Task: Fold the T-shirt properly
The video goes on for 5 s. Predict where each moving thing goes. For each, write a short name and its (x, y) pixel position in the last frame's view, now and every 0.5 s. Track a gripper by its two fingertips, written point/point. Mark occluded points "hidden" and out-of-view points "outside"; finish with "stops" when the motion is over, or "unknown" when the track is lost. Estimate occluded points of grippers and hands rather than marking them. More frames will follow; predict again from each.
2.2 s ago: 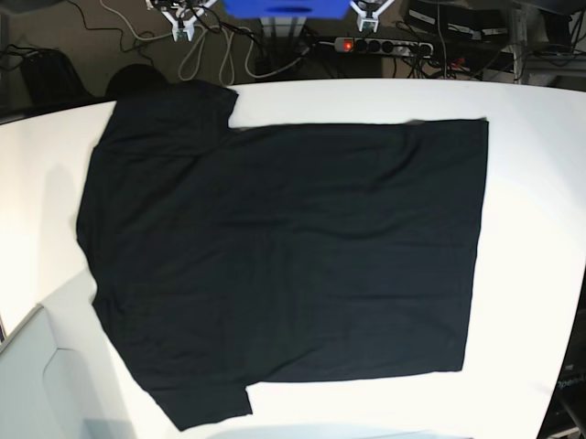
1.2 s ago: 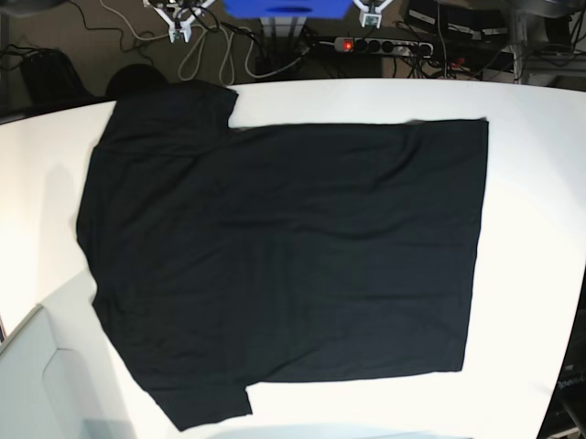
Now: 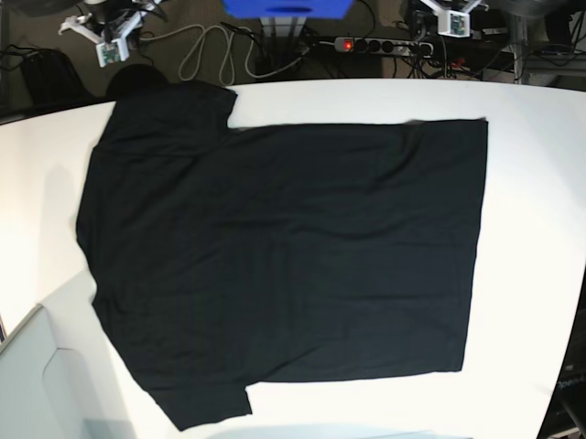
robot's left gripper: (429, 37)/(426, 37) (499, 85)/(471, 87) (528, 122)/(507, 130) (503, 123)/(483, 132) (488, 124)/(488, 124) (489, 120)/(488, 120) (486, 120)/(486, 120) (487, 118)/(486, 119) (488, 117)/(487, 117) (504, 128)/(503, 128) (508, 145)/(507, 145)
robot's right gripper: (121, 55)/(120, 55) (135, 69)/(105, 77) (134, 82)/(103, 90) (133, 83)/(103, 91) (126, 95)/(95, 102) (106, 135)/(74, 138) (120, 121)/(91, 123) (113, 122)/(112, 122) (103, 134)/(102, 134) (82, 144)/(81, 144) (80, 172)/(79, 172)

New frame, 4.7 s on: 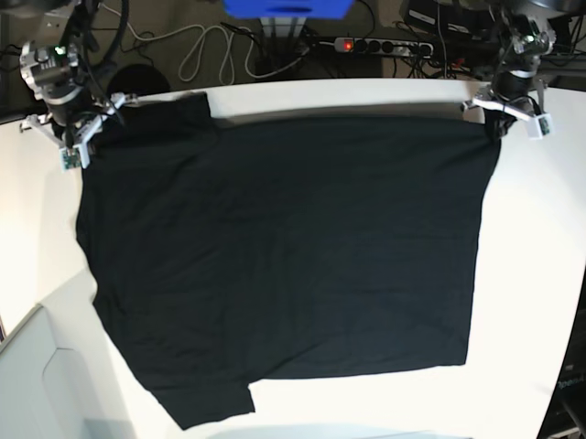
black T-shirt: (269, 246) (270, 254) (270, 255) (268, 254) (267, 253) (267, 252) (267, 251) (266, 250) (269, 258) (272, 275) (273, 286)
robot's left gripper: (505, 132)/(504, 132) (508, 150)/(507, 150) (508, 152)/(507, 152) (510, 165)/(509, 165) (512, 179)/(511, 180) (506, 168)/(505, 168) (507, 169)/(506, 169) (507, 166)/(506, 166) (507, 164)/(507, 164) (512, 189)/(511, 190) (517, 220)/(516, 220)
robot's right gripper: (83, 156)/(81, 156) (79, 180)/(77, 180) (75, 181)/(74, 181) (72, 193)/(71, 193) (66, 189)/(64, 189) (100, 145)/(67, 152) (123, 143)/(91, 148) (111, 137)/(110, 137) (95, 157)/(94, 158) (96, 221)/(94, 222) (99, 265)/(98, 265)

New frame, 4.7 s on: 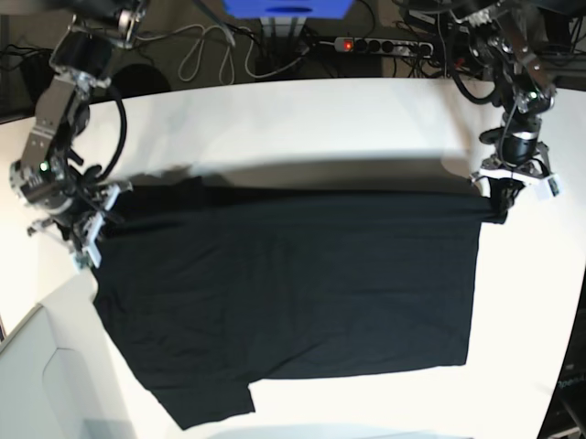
black T-shirt: (274, 284) (272, 288) (271, 291) (271, 292) (272, 292) (272, 292) (272, 292) (265, 294) (268, 260) (271, 228) (269, 208)
robot's left gripper: (513, 204)/(512, 204) (519, 227)/(519, 227) (514, 226)/(514, 226) (513, 230)/(498, 239) (517, 199)/(498, 215) (492, 213)/(473, 226) (481, 214)/(479, 216) (505, 230)/(503, 232) (500, 200)/(498, 201) (504, 146)/(502, 147) (498, 128)/(496, 129)
robot's right gripper: (95, 241)/(94, 241) (114, 279)/(113, 279) (122, 290)/(121, 290) (140, 282)/(115, 292) (122, 264)/(91, 276) (91, 247)/(61, 253) (90, 229)/(72, 231) (46, 262)/(44, 263) (53, 243)/(51, 244) (61, 170)/(59, 171) (67, 141)/(65, 142)

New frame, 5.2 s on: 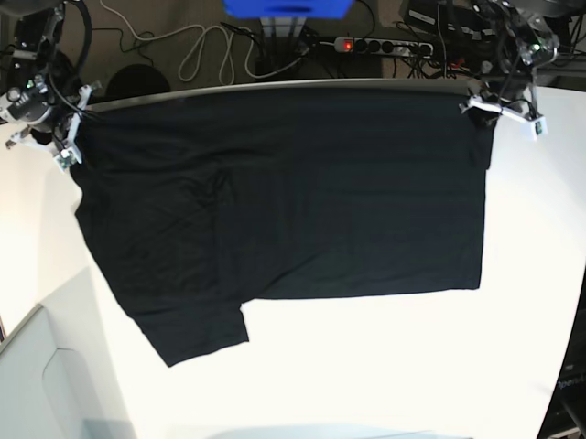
black T-shirt: (269, 205) (269, 204) (269, 204) (269, 204) (269, 204) (269, 204) (269, 203) (270, 182) (270, 156) stops
robot's left gripper: (496, 121)/(488, 125) (547, 138)/(529, 151) (539, 253)/(521, 265) (508, 270)/(489, 280) (492, 275)/(473, 283) (485, 273)/(483, 273) (483, 273)/(482, 274) (484, 268)/(482, 269) (495, 196)/(493, 197) (498, 165)/(481, 175) (508, 181)/(491, 190)
robot's right gripper: (69, 140)/(62, 143) (52, 154)/(21, 167) (101, 303)/(73, 307) (129, 316)/(103, 314) (128, 308)/(102, 305) (124, 308)/(97, 304) (122, 302)/(120, 302) (82, 300)/(80, 300) (82, 219)/(80, 220) (100, 204)/(65, 214) (101, 216)/(63, 226)

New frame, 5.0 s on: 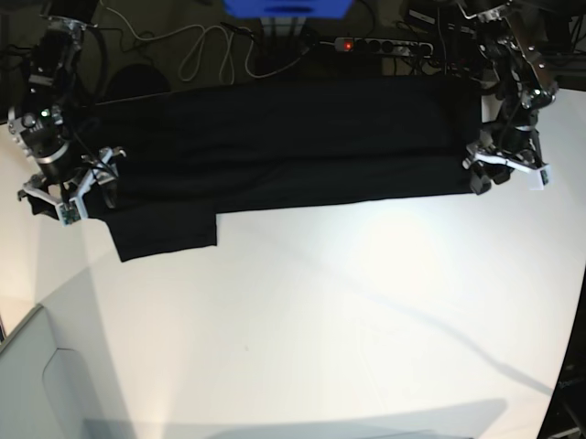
robot's left gripper: (508, 181)/(491, 190) (504, 181)/(487, 191) (494, 184)/(492, 185) (497, 189)/(496, 189) (497, 189)/(496, 189) (497, 189)/(496, 189) (498, 189)/(497, 190) (501, 185)/(500, 185) (493, 156)/(491, 156) (500, 149)/(482, 158) (506, 144)/(480, 158)
robot's right gripper: (101, 216)/(63, 226) (99, 217)/(61, 228) (99, 216)/(62, 226) (94, 246)/(57, 252) (130, 238)/(97, 244) (115, 242)/(114, 243) (95, 251)/(93, 251) (86, 190)/(85, 191) (82, 163)/(79, 165) (97, 158)/(66, 169) (118, 156)/(89, 167)

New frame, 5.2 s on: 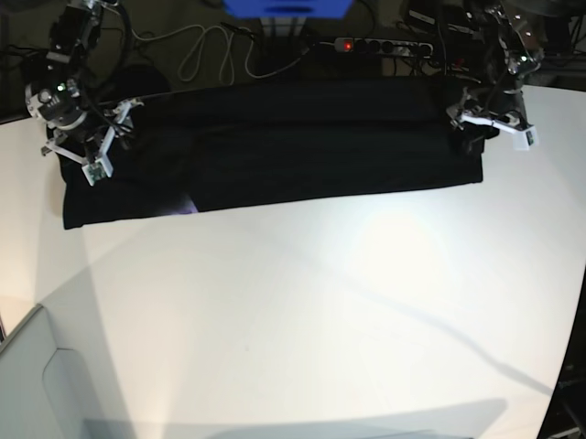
black T-shirt: (269, 146) (268, 146) (287, 160) (269, 163) (241, 162) (221, 162) stops
robot's left gripper: (497, 135)/(471, 150) (457, 140)/(454, 141) (484, 174)/(480, 175) (416, 181)/(412, 182) (310, 195)/(307, 196) (281, 196)/(277, 197) (289, 193)/(268, 197) (305, 197)/(276, 198) (343, 194)/(316, 200) (246, 187)/(218, 183) (255, 215)/(224, 207)
robot's right gripper: (120, 155)/(91, 165) (121, 155)/(93, 165) (120, 169)/(92, 179) (129, 167)/(101, 178) (128, 167)/(101, 178) (128, 168)/(101, 178) (128, 168)/(101, 178) (128, 168)/(101, 178) (128, 168)/(101, 178) (129, 168)/(102, 178) (111, 193)/(79, 203)

